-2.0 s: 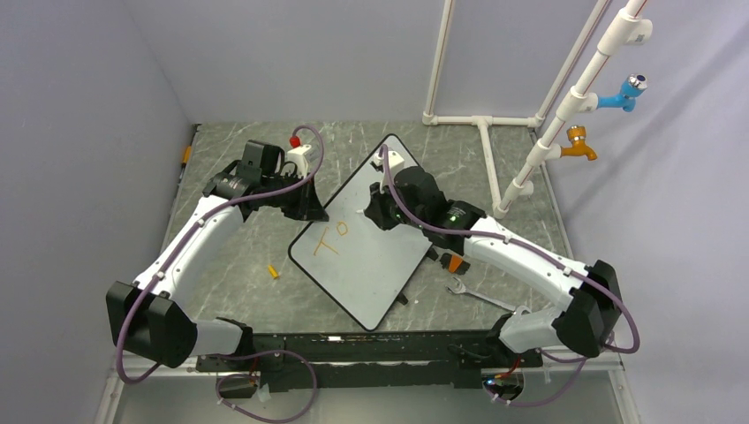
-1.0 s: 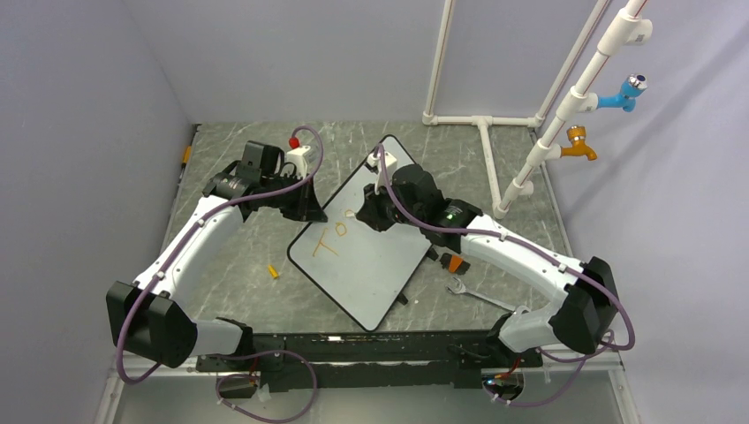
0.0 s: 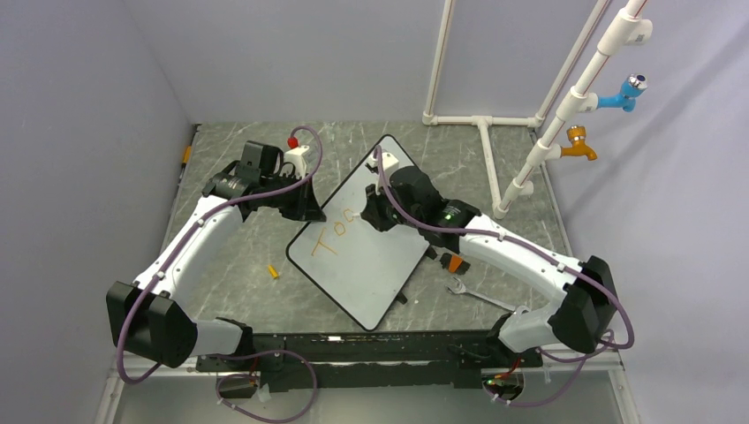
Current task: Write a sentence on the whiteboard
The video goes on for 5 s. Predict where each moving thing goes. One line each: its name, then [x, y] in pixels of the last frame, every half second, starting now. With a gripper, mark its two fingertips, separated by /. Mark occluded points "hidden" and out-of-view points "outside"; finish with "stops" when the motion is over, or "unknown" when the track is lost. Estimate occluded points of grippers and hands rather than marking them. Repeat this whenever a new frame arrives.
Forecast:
white marker pen: [369, 216] [362, 202] [359, 199] [366, 206] [372, 214] [382, 201] [382, 196] [374, 198] [370, 204] stops
robot's right gripper: [364, 214]/[366, 212] [357, 201]/[360, 199] [354, 198]/[357, 196] [363, 212]/[366, 211] [366, 213]/[369, 212] [378, 200]/[381, 198] [377, 195]/[380, 193] [369, 196]/[372, 195] [365, 204]/[368, 202] [369, 209]/[372, 207] [372, 203]/[375, 202]

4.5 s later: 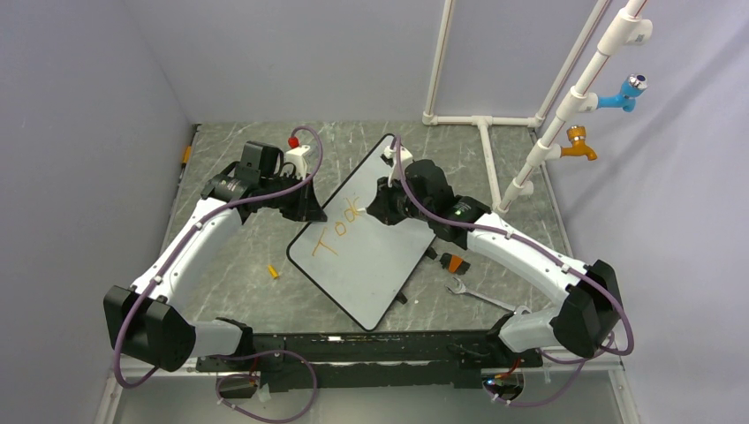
white marker pen: [373, 210] [375, 204] [372, 198] [374, 201] [377, 206] [384, 198] [383, 184] [377, 188] [373, 189] [375, 191] [378, 196]
robot's right gripper: [369, 209]/[372, 207] [372, 202]/[375, 201] [369, 196]/[371, 195] [369, 200]/[371, 198] [373, 204]/[375, 203] [379, 195]/[382, 193] [377, 182]/[380, 181] [371, 187]/[373, 186] [369, 188]/[372, 186] [369, 188]/[371, 187] [373, 196]/[376, 195]

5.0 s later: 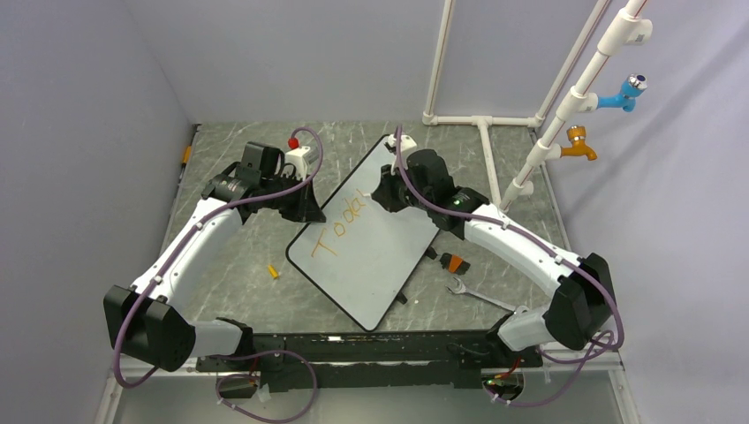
white marker pen: [378, 196] [381, 197] [384, 191] [381, 180] [380, 179] [383, 187] [388, 195] [391, 203] [390, 209] [385, 198] [392, 186]
robot's right gripper: [373, 196]/[376, 194] [377, 197]/[379, 196] [379, 191]/[382, 190] [375, 180]/[378, 179] [374, 177]/[377, 176] [378, 186]/[381, 185] [383, 195]/[386, 194] [387, 204]/[390, 203] [384, 210]/[387, 209] [379, 196]/[381, 195] [386, 185]/[389, 184]

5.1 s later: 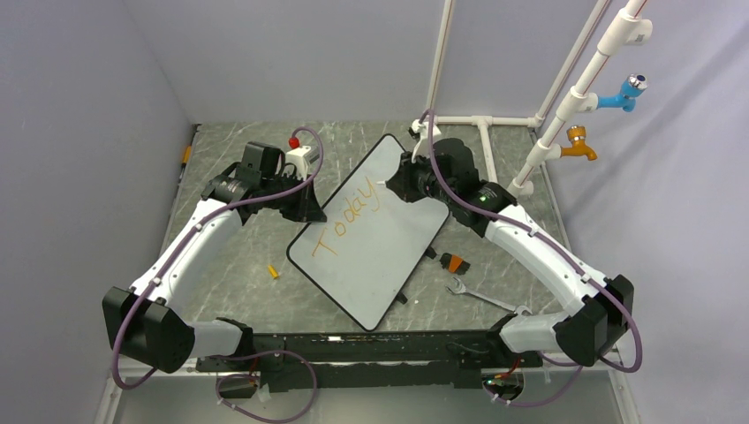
white marker pen: [393, 184] [395, 182] [392, 179] [389, 171] [387, 166] [385, 165] [387, 164] [397, 155] stops
robot's right gripper: [389, 183]/[392, 182] [391, 181]/[393, 180] [387, 178]/[390, 177] [385, 170]/[387, 169] [382, 166]/[385, 165] [381, 164]/[383, 163] [380, 168]/[383, 167] [384, 161]/[387, 160] [401, 159]/[404, 158] [396, 162]/[399, 162] [393, 158]/[396, 157]

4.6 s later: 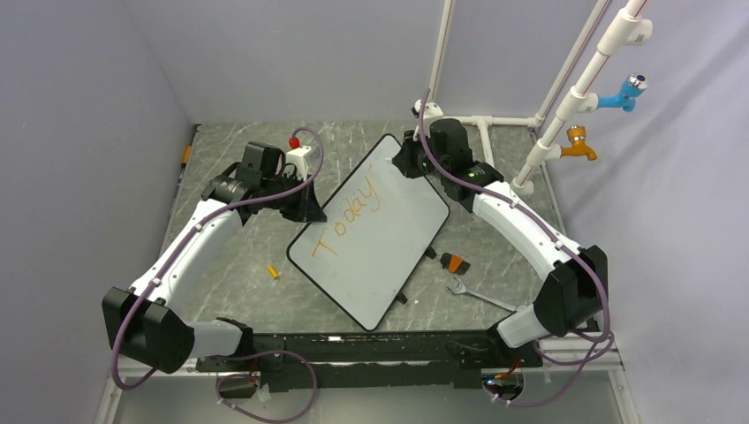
white marker pen: [399, 162] [397, 160] [396, 159] [394, 161] [392, 164] [394, 169] [396, 171] [400, 173] [403, 179] [402, 182] [395, 178]
robot's right gripper: [395, 160]/[398, 159] [392, 157]/[395, 157] [391, 159]/[394, 159] [388, 161]/[391, 160] [386, 165]/[389, 164] [388, 171]/[390, 170] [390, 173]/[393, 172] [394, 173]/[397, 172] [398, 179]/[401, 179] [396, 184]/[399, 183] [389, 184]/[391, 183]

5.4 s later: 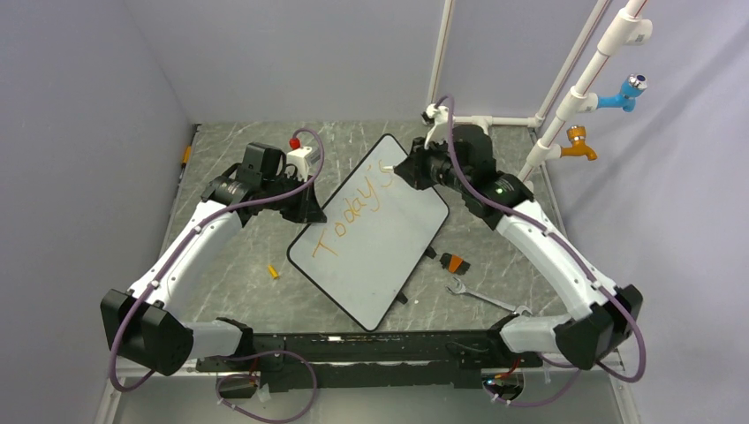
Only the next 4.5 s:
white marker pen: [401, 170] [399, 197] [396, 224] [387, 251] [381, 264] [373, 265] [366, 264] [362, 265] [357, 270] [356, 276]
robot's right gripper: [397, 169]/[399, 168] [405, 197]/[407, 196] [395, 222]/[398, 220] [380, 252]/[382, 250] [375, 263]/[377, 261] [366, 268]/[368, 266] [361, 263]/[363, 260] [356, 264]/[358, 262] [350, 270]/[352, 267] [350, 279]/[352, 276]

